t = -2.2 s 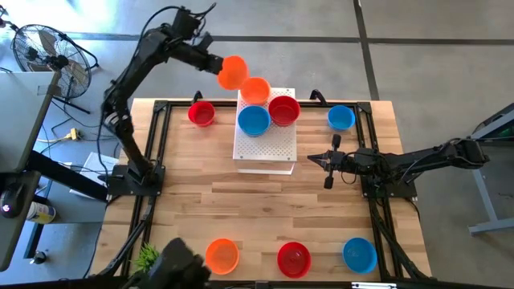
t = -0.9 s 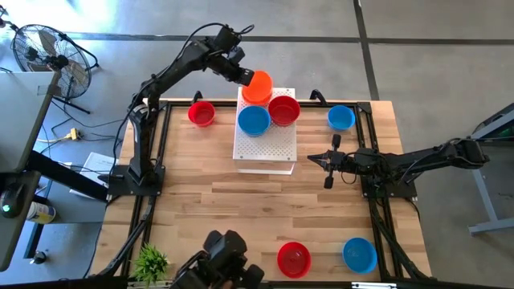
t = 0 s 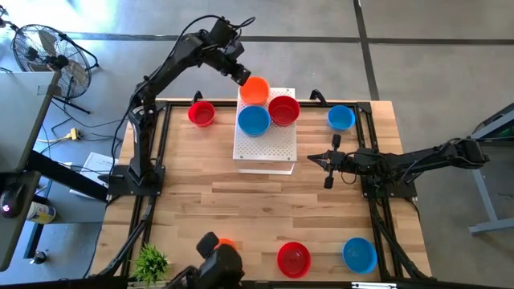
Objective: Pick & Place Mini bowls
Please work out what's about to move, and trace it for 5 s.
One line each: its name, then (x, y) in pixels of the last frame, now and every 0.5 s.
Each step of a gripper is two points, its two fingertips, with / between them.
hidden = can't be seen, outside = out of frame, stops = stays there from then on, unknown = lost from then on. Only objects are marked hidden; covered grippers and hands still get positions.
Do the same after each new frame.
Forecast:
blue mini bowl: (341, 118) (341, 118) (341, 118) (341, 118) (341, 118) (341, 118) (340, 120) (336, 124) (335, 143) (319, 177) (288, 204)
robot's left gripper: (241, 73)/(245, 76) (247, 76)/(247, 77) (232, 96)/(232, 97) (214, 118)/(214, 118) (204, 120)/(204, 120) (209, 132)/(209, 132) stops
robot's right gripper: (308, 157)/(308, 157) (307, 159)/(307, 159) (308, 157)/(308, 157) (311, 148)/(311, 148) (333, 128)/(333, 128) (351, 124)/(358, 126) (347, 123)/(354, 125) (348, 128)/(349, 128) (352, 135)/(352, 135) (328, 168)/(328, 168) (297, 194)/(297, 193)

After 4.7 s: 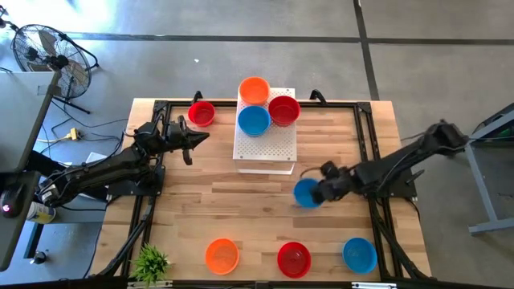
blue mini bowl: (308, 193) (276, 201) (257, 198) (252, 200) (250, 200) (250, 200) (250, 200) (250, 200) (250, 199) (251, 185) (251, 167)
robot's left gripper: (210, 134)/(210, 134) (210, 134)/(210, 134) (210, 135)/(210, 135) (210, 136)/(210, 136) (211, 138)/(211, 138) (216, 155)/(216, 155) (232, 179)/(232, 179) (238, 200)/(237, 203) (240, 204)/(237, 211) (241, 204)/(239, 210) (247, 205)/(247, 205)
robot's right gripper: (317, 185)/(318, 185) (283, 189)/(283, 189) (264, 187)/(264, 187) (259, 189)/(260, 188) (265, 189)/(266, 187) (291, 177)/(291, 176) (304, 169)/(304, 169) stops

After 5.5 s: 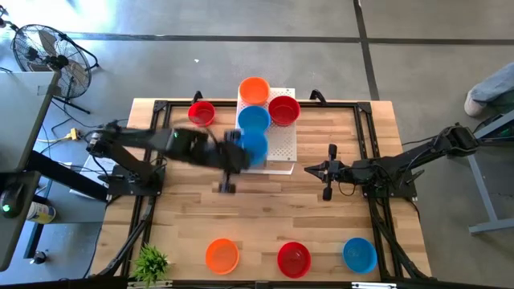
blue mini bowl: (251, 149) (251, 112) (253, 116) (254, 118) (250, 116) stops
robot's left gripper: (250, 164)/(250, 164) (253, 123)/(253, 123) (255, 124)/(255, 125) (254, 122)/(254, 127) (251, 123)/(251, 124) (250, 123)/(250, 127) (247, 133)/(247, 134) (240, 142)/(240, 142) (229, 147)/(229, 147) stops
robot's right gripper: (304, 169)/(304, 169) (304, 169)/(304, 169) (304, 169)/(304, 169) (304, 169)/(304, 169) (305, 170)/(305, 169) (305, 170)/(305, 170) (304, 170)/(304, 170) (305, 170)/(305, 170) (304, 173)/(305, 171) (300, 219)/(301, 212) (294, 249)/(296, 240)

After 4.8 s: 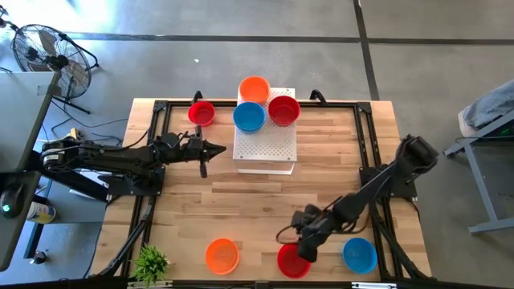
red mini bowl: (294, 259) (294, 259) (303, 232) (314, 199) (325, 165) (327, 158) stops
robot's right gripper: (295, 244)/(297, 235) (295, 247)/(296, 242) (310, 226)/(310, 226) (326, 174)/(326, 174) (338, 154)/(338, 154) (336, 146)/(341, 144) (331, 151)/(337, 146) (324, 167)/(328, 159) (316, 172)/(320, 162) (316, 167)/(319, 162) (327, 170)/(327, 170)

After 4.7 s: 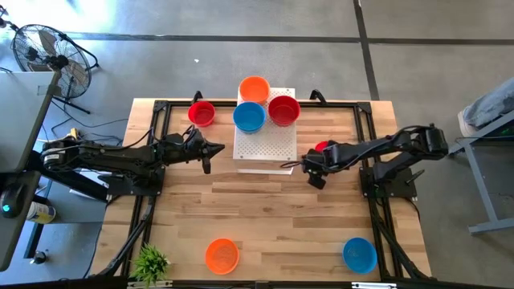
red mini bowl: (327, 154) (328, 155) (306, 121) (288, 101) (282, 104) (282, 107) (284, 110) stops
robot's right gripper: (319, 165)/(320, 165) (325, 166)/(325, 166) (311, 135)/(311, 135) (286, 116)/(286, 116) (285, 116)/(285, 116) (285, 117)/(285, 117) (285, 118)/(285, 116) (283, 119)/(283, 118) (274, 123)/(274, 122) (278, 149)/(278, 149) (299, 166)/(299, 166)

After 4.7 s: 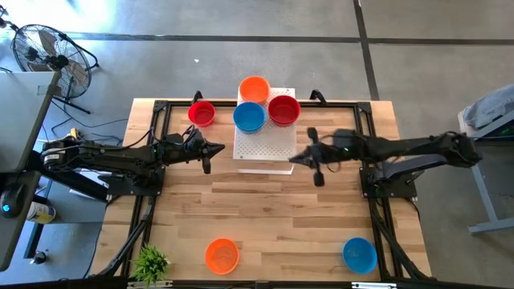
red mini bowl: (202, 114) (202, 114) (202, 114) (202, 114) (202, 114) (202, 114) (200, 117) (202, 142) (224, 188) (254, 192) (265, 196)
robot's left gripper: (225, 146)/(225, 146) (225, 146)/(225, 146) (226, 147)/(226, 147) (206, 126)/(206, 126) (205, 122)/(208, 125) (207, 119)/(211, 125) (206, 126)/(206, 127) (207, 151)/(207, 151) (221, 199)/(221, 199) (252, 206)/(252, 206) (263, 211)/(262, 211)
robot's right gripper: (288, 160)/(288, 159) (304, 167)/(304, 167) stops

